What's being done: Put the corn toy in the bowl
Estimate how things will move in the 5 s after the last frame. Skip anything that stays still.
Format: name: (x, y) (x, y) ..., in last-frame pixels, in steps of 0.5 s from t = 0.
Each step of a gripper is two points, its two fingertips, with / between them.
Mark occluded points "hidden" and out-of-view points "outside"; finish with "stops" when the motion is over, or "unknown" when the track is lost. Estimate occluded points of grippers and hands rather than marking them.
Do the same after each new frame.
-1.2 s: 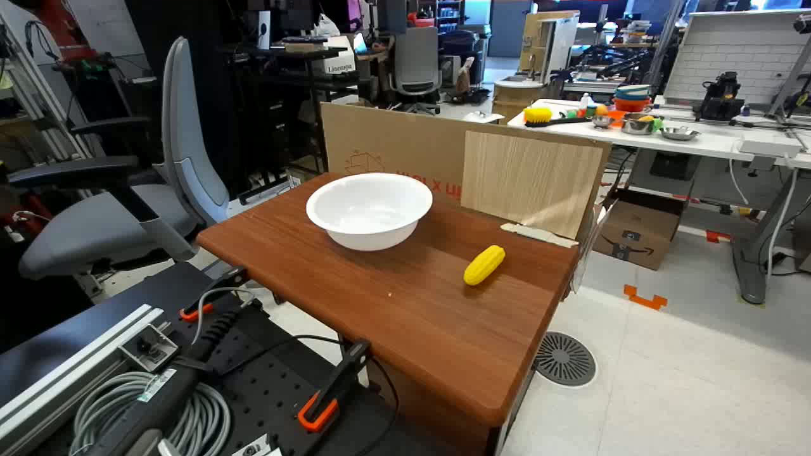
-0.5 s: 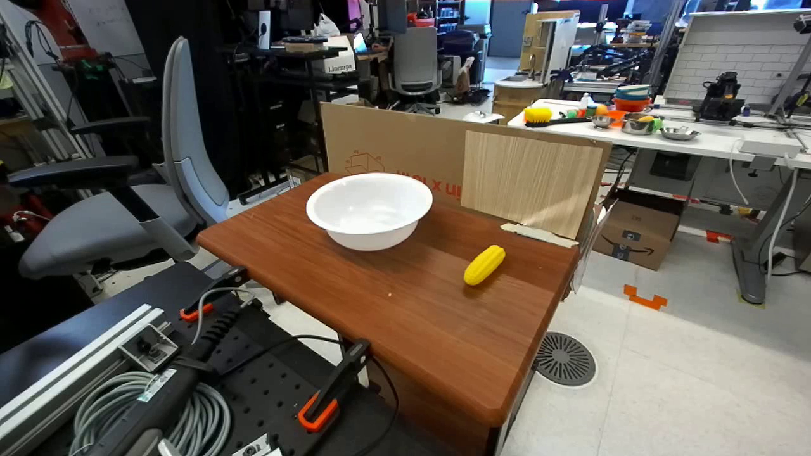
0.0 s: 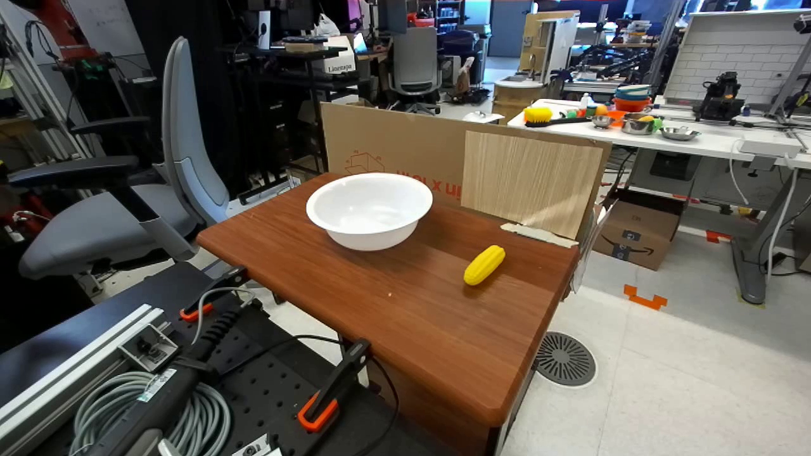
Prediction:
yellow corn toy: (484, 265) (484, 265) (484, 265) (484, 265) (484, 265) (484, 265) (484, 265) (484, 265) (481, 265) (490, 268) (479, 220)
gripper: (547, 1)/(402, 31) (562, 43)/(447, 60) (551, 115)/(470, 112) (566, 186)/(495, 180) (562, 243)/(495, 234) (538, 240)/(479, 235) (536, 252)/(478, 248) (529, 257)/(475, 253) (507, 255)/(480, 252) (511, 257)/(496, 255) (505, 210)/(490, 208)

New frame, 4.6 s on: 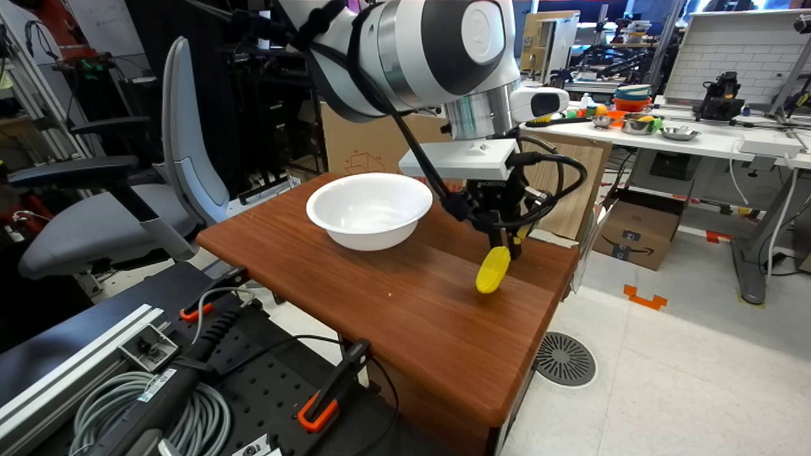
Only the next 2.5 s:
yellow corn toy: (493, 269) (472, 209) (407, 167) (375, 195) (379, 219) (378, 222)
gripper: (514, 256)/(499, 253) (494, 193)/(479, 192) (427, 156)/(416, 156) (393, 184)/(382, 183) (394, 194)/(368, 191) (401, 179)/(361, 176)

